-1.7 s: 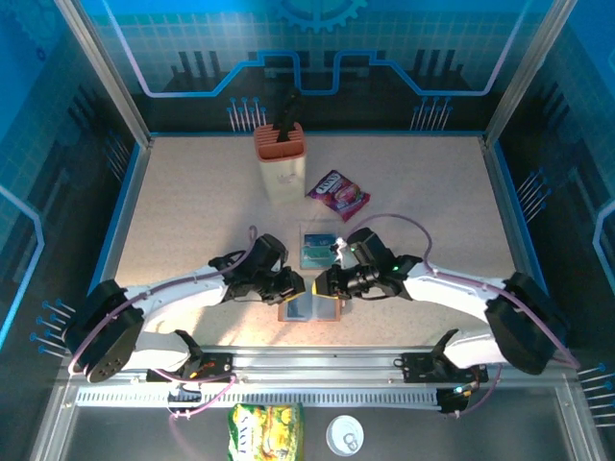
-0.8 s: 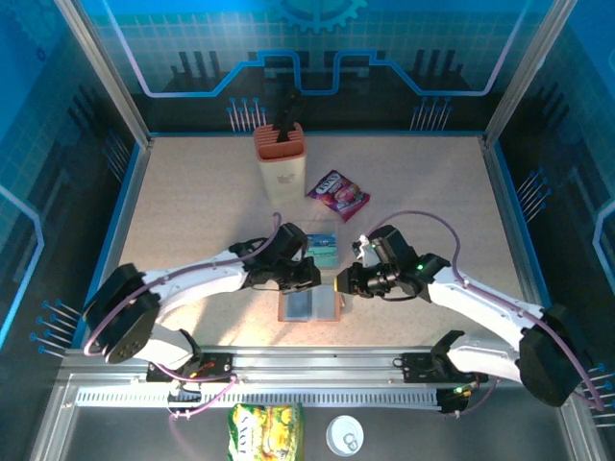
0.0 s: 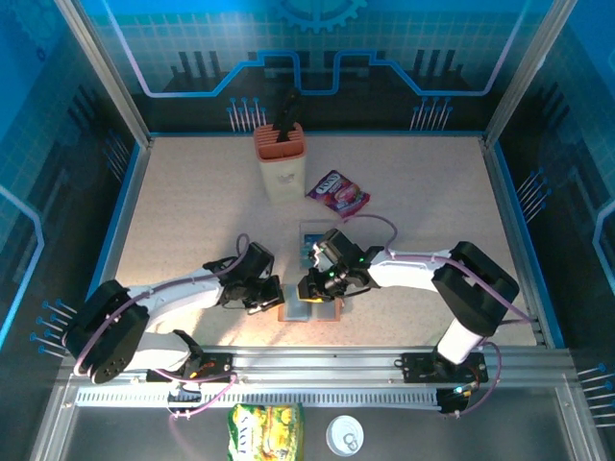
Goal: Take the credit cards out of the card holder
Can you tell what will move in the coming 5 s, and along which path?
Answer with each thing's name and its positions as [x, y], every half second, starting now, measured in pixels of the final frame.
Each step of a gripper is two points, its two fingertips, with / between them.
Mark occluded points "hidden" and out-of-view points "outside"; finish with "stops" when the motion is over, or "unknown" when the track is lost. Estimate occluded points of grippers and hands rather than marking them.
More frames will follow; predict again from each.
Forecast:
robot's left gripper: [281, 303]/[281, 303] [281, 306]/[281, 306] [282, 306]/[282, 306] [279, 297]/[281, 296] [284, 297]/[296, 290] [292, 302]/[301, 296] [296, 299]/[302, 295] [316, 294]/[327, 289] [325, 299]/[341, 295] [315, 282]/[331, 278] [276, 300]/[291, 295]
robot's right gripper: [300, 298]/[305, 299] [300, 302]/[306, 303] [306, 302]/[312, 303] [308, 302]/[313, 304] [308, 303]/[312, 304] [308, 304]/[312, 305] [309, 301]/[314, 302] [331, 279]/[337, 281] [348, 286]/[353, 288] [345, 288]/[350, 290] [317, 289]/[323, 290]

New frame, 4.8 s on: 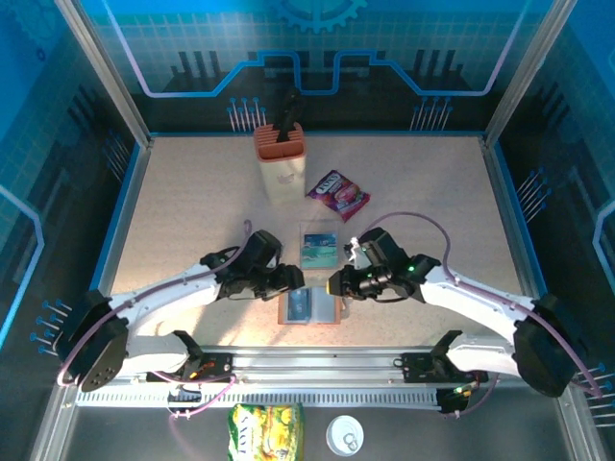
robot's left gripper: [286, 291]/[301, 285] [276, 307]/[286, 303] [286, 306]/[286, 306] [288, 306]/[288, 306] [287, 307]/[287, 307] [286, 309]/[286, 309] [287, 306]/[287, 306] [295, 302]/[295, 302] [293, 305]/[293, 305] stops
robot's right gripper: [328, 291]/[334, 292] [305, 288]/[311, 289] [299, 297]/[305, 298] [303, 304]/[310, 306] [302, 304]/[308, 306] [304, 306]/[310, 307] stops

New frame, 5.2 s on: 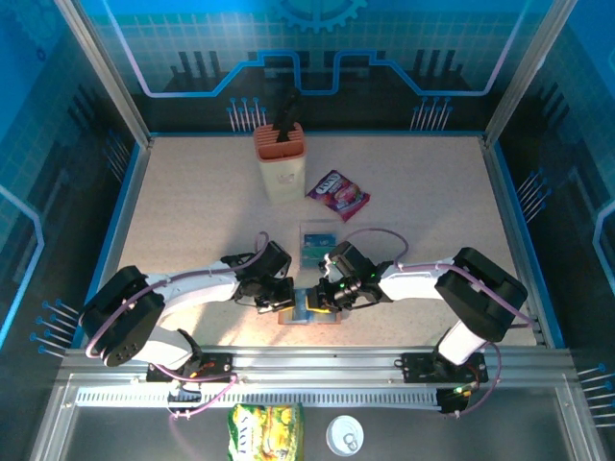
blue credit card: [305, 304] [312, 302] [319, 297] [326, 279] [326, 249] [322, 234] [321, 235] [320, 239] [320, 240] hidden [320, 240]
robot's left gripper: [292, 306]/[292, 306] [292, 306]/[292, 306] [290, 307]/[290, 307] [290, 299]/[291, 299] [282, 296]/[286, 295] [279, 296]/[284, 294] [278, 296]/[283, 294] [276, 296]/[281, 294] [271, 295]/[276, 293] [271, 295]/[276, 293] [276, 305]/[277, 305]
robot's right gripper: [308, 307]/[312, 308] [314, 306]/[315, 306] [325, 300]/[326, 300] [333, 279]/[333, 279] [336, 252]/[336, 252] [329, 226]/[329, 226] [329, 236]/[329, 234] [327, 237]/[328, 233] [299, 255]/[301, 249] [289, 282]/[292, 276] [296, 298]/[300, 296]

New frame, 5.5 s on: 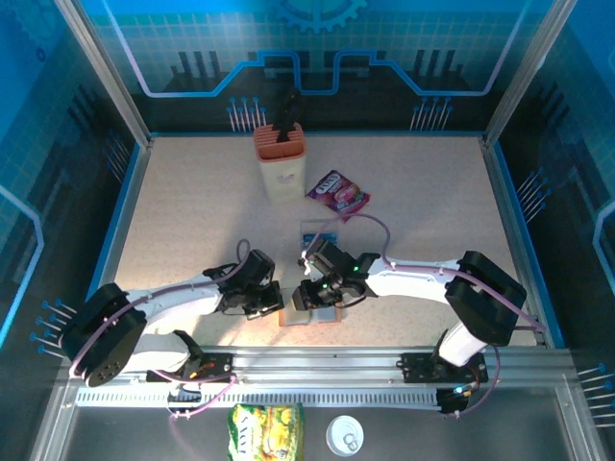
robot's left gripper: [280, 308]/[280, 308] [280, 308]/[280, 308] [277, 307]/[277, 307] [276, 307]/[276, 307] [275, 307]/[275, 307] [275, 307]/[275, 307] [276, 302]/[276, 302] [287, 293]/[295, 289] [287, 298]/[296, 294] [288, 300]/[296, 295] [293, 296]/[296, 295]

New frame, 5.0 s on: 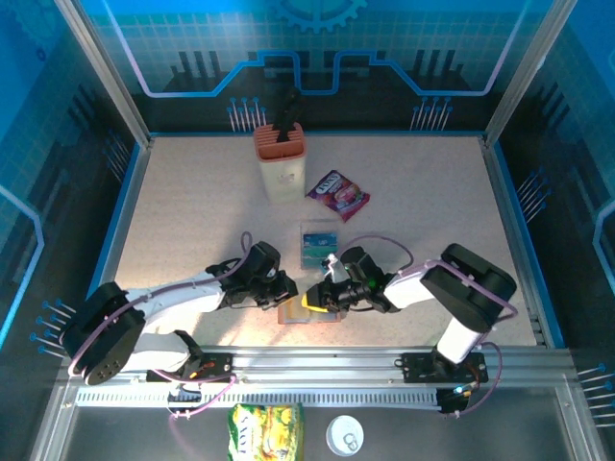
pink card holder with clear sleeves: [309, 303] [329, 299] [333, 299] [336, 298] [337, 298] [340, 298] [339, 298] [336, 298] [333, 298] stops
robot's left gripper: [293, 296]/[296, 295] [296, 295]/[303, 292] [301, 294]/[305, 292] [301, 294]/[304, 293] [303, 300]/[303, 300] [310, 305]/[310, 305] [312, 302]/[312, 302] [306, 306]/[306, 306] [302, 305]/[302, 305] stops
robot's right gripper: [304, 304]/[308, 306] [309, 293]/[315, 294] [311, 298]/[317, 299] [312, 293]/[318, 294] [328, 299]/[334, 299] [334, 298]/[341, 298] [334, 297]/[341, 297] [334, 296]/[341, 296] [322, 298]/[329, 299] [317, 300]/[323, 301] [318, 300]/[324, 301]

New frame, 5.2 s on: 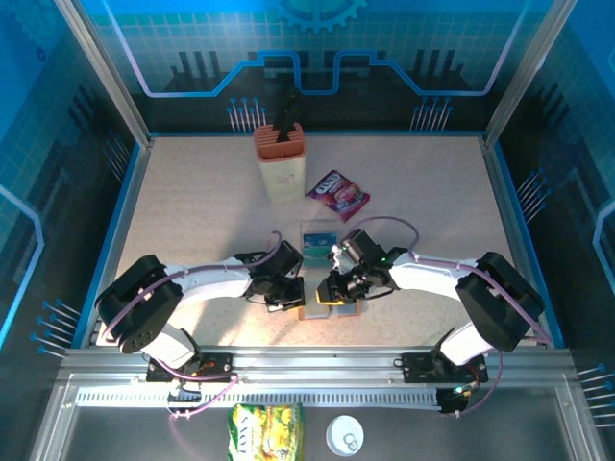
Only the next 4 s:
robot's left gripper: [301, 305]/[301, 305] [298, 307]/[298, 307] [298, 306]/[298, 306] [296, 305]/[296, 305] [294, 304]/[294, 304] [303, 290]/[307, 289] [303, 302]/[309, 299] [308, 301]/[311, 299] [319, 291]/[324, 289]
robot's right gripper: [319, 301]/[325, 302] [317, 300]/[323, 300] [314, 299]/[321, 300] [315, 300]/[322, 301] [319, 303]/[324, 304] [318, 303]/[323, 304] [320, 302]/[325, 304] [320, 302]/[324, 304] [321, 278]/[326, 279]

